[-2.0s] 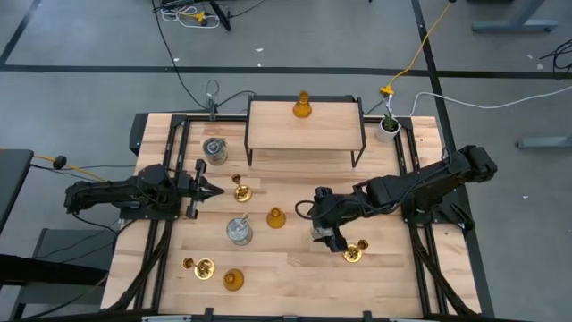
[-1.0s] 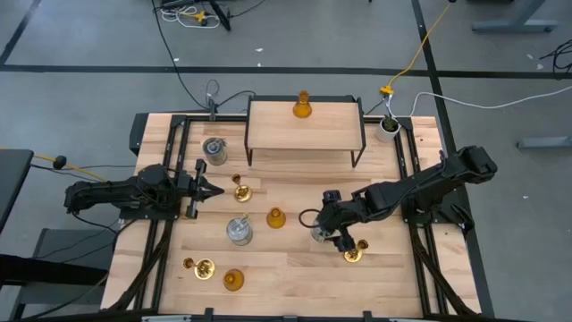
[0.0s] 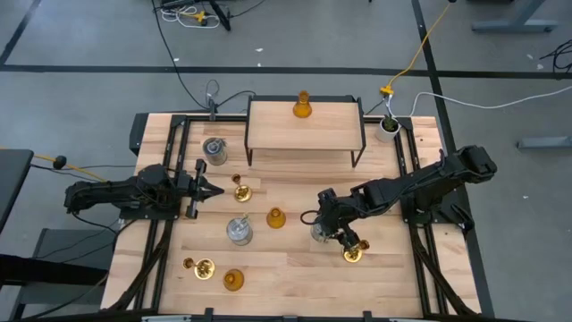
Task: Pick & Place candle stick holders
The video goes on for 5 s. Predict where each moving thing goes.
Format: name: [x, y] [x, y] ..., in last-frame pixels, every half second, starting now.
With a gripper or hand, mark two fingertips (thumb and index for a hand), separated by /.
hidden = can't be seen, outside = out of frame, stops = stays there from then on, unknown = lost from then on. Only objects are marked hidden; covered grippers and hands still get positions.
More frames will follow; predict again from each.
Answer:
silver glass jar: [322, 231] [322, 231] [322, 231] [322, 231] [321, 231] [319, 231] [319, 230] [319, 220] [318, 204] [319, 178] [329, 141]
robot's right gripper: [329, 238]/[318, 216] [331, 234]/[320, 211] [333, 235]/[320, 214] [330, 237]/[317, 217] [329, 238]/[317, 218] [328, 237]/[317, 218] [327, 237]/[315, 218] [330, 230]/[320, 209] [329, 214]/[323, 192] [324, 186]/[322, 163] [328, 149]/[334, 127]

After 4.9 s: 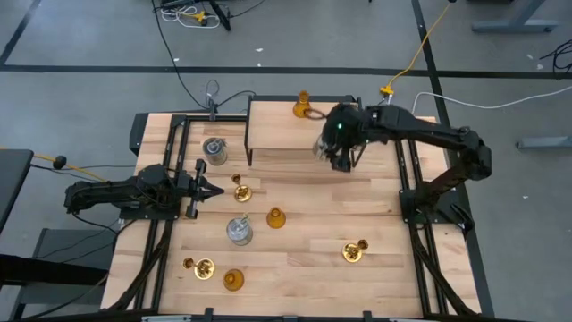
silver glass jar: [325, 147] [341, 117] [343, 112] [344, 109] [345, 108] [346, 108] [347, 107] [348, 106] [349, 106] [349, 106] hidden
human hand: outside outside outside [399, 312]/[406, 300] [400, 310]/[407, 298] [401, 309]/[408, 297] [404, 309]/[410, 297] [410, 312]/[415, 300] [416, 316]/[421, 305] outside outside
robot's right gripper: [327, 156]/[331, 133] [339, 126]/[349, 108] [338, 117]/[350, 101] [342, 112]/[355, 99] [343, 111]/[357, 99] [341, 111]/[355, 98] [340, 111]/[356, 98] [342, 108]/[357, 94] [345, 104]/[361, 90] [336, 125]/[342, 108] [328, 133]/[330, 124]

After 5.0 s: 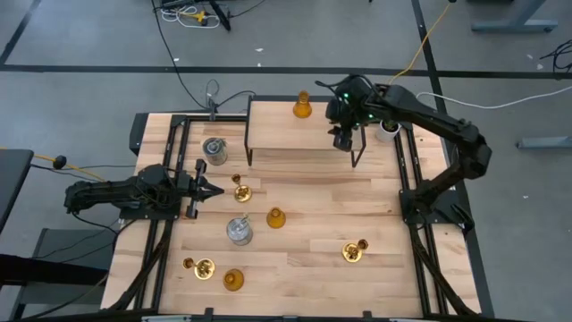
robot's right gripper: [328, 133]/[330, 124] [329, 127]/[330, 127] [341, 117]/[341, 117] [344, 114]/[344, 114] [346, 111]/[346, 111] [340, 117]/[340, 117] [325, 122]/[326, 122] [315, 134]/[315, 133] [315, 158]/[315, 157] [326, 184]/[326, 178] [334, 199]/[332, 184]

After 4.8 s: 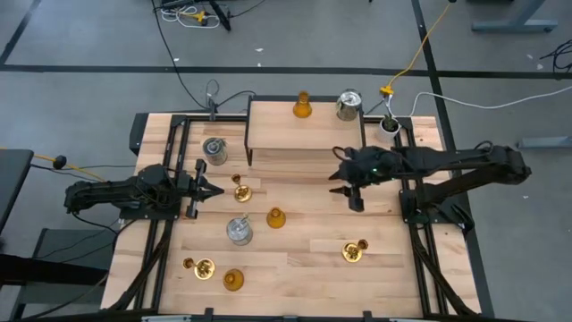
robot's right gripper: [329, 191]/[329, 180] [339, 210]/[336, 190] [355, 220]/[349, 198] [363, 236]/[353, 214] [370, 252]/[355, 231] [367, 258]/[353, 238] [364, 255]/[352, 237] [363, 253]/[354, 239] stops

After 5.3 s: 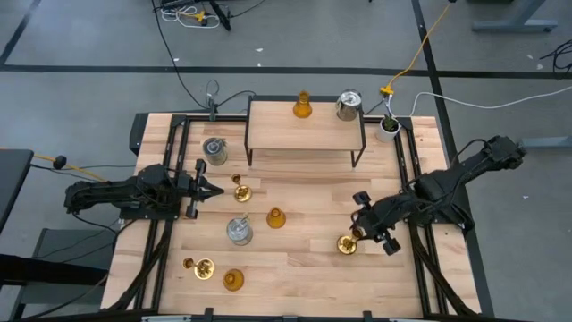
gold candlestick holder: [350, 241] [338, 217] [322, 194] [302, 169] [294, 150] [293, 135] [293, 123] [294, 127] stops
robot's right gripper: [356, 240]/[351, 230] [344, 214]/[340, 204] [327, 188]/[325, 178] [303, 163]/[304, 152] [285, 135]/[288, 126] [289, 113]/[294, 106] [293, 106]/[298, 100] [292, 110]/[297, 104] [293, 111]/[301, 100] [293, 110]/[305, 95] [294, 108]/[306, 92]

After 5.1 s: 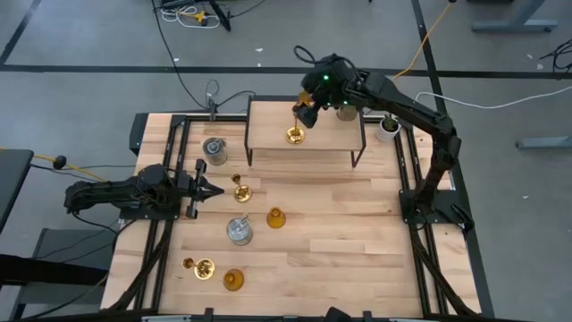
gold candlestick holder: [296, 127] [296, 127] [296, 127] [296, 127] [296, 127] [296, 127] [296, 127] [296, 127] [302, 126] [309, 125] [317, 125]
robot's right gripper: [295, 107]/[307, 91] [299, 104]/[310, 87] [297, 107]/[308, 89] [297, 110]/[307, 93] [297, 113]/[307, 96] [295, 112]/[304, 94] [290, 116]/[299, 99] [292, 114]/[297, 103] [293, 113]/[297, 105] [301, 110]/[305, 103] [316, 107]/[320, 100]

